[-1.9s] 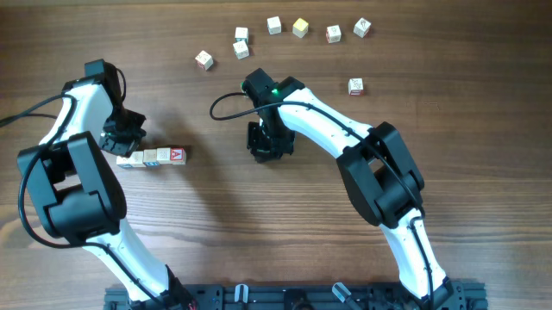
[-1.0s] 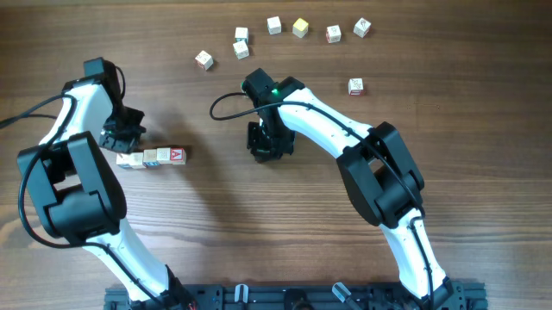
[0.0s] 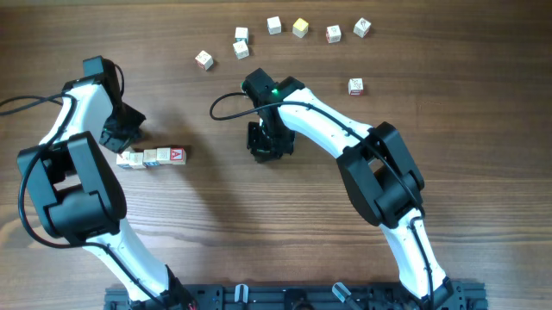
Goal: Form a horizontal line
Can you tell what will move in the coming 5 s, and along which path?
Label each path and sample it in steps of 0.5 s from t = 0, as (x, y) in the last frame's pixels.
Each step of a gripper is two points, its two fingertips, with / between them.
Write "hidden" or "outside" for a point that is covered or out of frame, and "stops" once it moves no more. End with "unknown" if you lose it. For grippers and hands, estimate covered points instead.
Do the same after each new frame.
robot's left gripper: (130, 144)/(130, 144) (131, 146)/(131, 146) (131, 148)/(131, 148) (132, 149)/(132, 149) (132, 150)/(132, 150) (131, 146)/(131, 146) (130, 147)/(130, 147) (128, 149)/(128, 149) (129, 151)/(129, 151) (120, 143)/(120, 143) (110, 161)/(110, 161)

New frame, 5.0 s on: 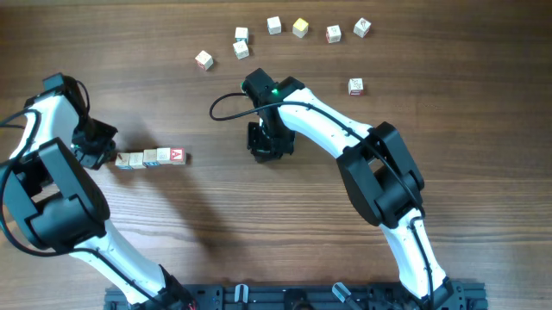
robot's left gripper: (110, 161)/(110, 161) (117, 160)/(117, 160) (107, 141)/(107, 141) (166, 108)/(166, 108) (159, 130)/(159, 130) (156, 140)/(156, 140) (156, 145)/(156, 144) (156, 147)/(156, 147) (156, 148)/(156, 148) (156, 149)/(156, 149) (156, 138)/(156, 138)

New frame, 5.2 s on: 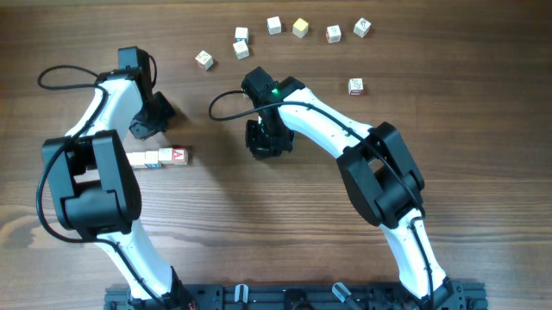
robot's left gripper: (161, 128)/(161, 128) (168, 137)/(168, 136) (168, 142)/(168, 142) (168, 144)/(168, 144) (168, 146)/(168, 146) (168, 147)/(168, 146) (168, 140)/(168, 140) (173, 126)/(173, 126) (175, 141)/(175, 141) (173, 135)/(173, 135) (169, 140)/(169, 140)

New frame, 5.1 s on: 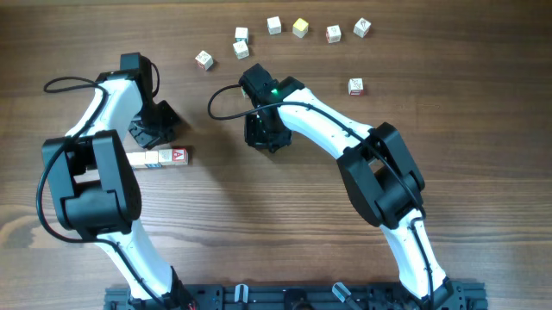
robot's left gripper: (169, 141)/(169, 141) (169, 143)/(169, 143) (169, 146)/(169, 146) (169, 148)/(169, 148) (169, 144)/(169, 144) (175, 133)/(175, 133) (178, 140)/(178, 140) (193, 125)/(193, 125) (201, 150)/(201, 150) (187, 155)/(187, 155) (190, 150)/(190, 150)
robot's right gripper: (258, 146)/(262, 146) (258, 146)/(262, 146) (258, 146)/(262, 146) (258, 146)/(262, 146) (258, 146)/(262, 146) (258, 146)/(262, 146) (258, 146)/(262, 146) (263, 144)/(263, 144) (297, 123)/(297, 123) stops

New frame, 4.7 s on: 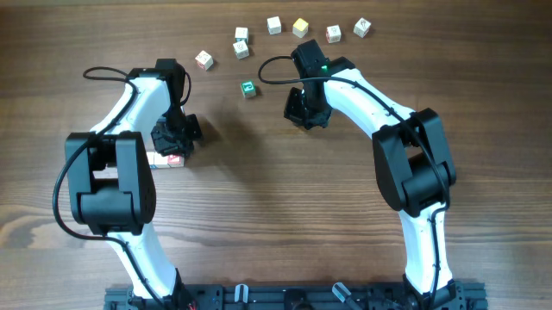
robot's left gripper: (187, 155)/(187, 155) (195, 147)/(195, 147) (198, 149)/(198, 149) (207, 155)/(207, 155) (193, 163)/(193, 163) (187, 163)/(187, 163) (185, 162)/(185, 162) (188, 160)/(188, 160) (200, 138)/(200, 138) (174, 138)/(174, 138) (174, 145)/(174, 145)

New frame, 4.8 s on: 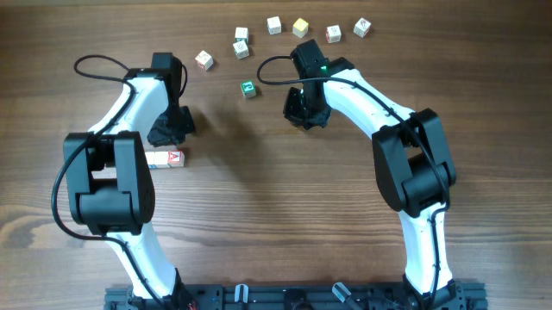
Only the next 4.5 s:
robot's left gripper: (174, 144)/(174, 144) (174, 146)/(174, 146) (174, 147)/(174, 147) (173, 148)/(173, 148) (173, 149)/(173, 149) (186, 137)/(186, 137) (194, 151)/(194, 151) (187, 158)/(187, 158) (184, 158)/(184, 158) (197, 157)/(197, 157)

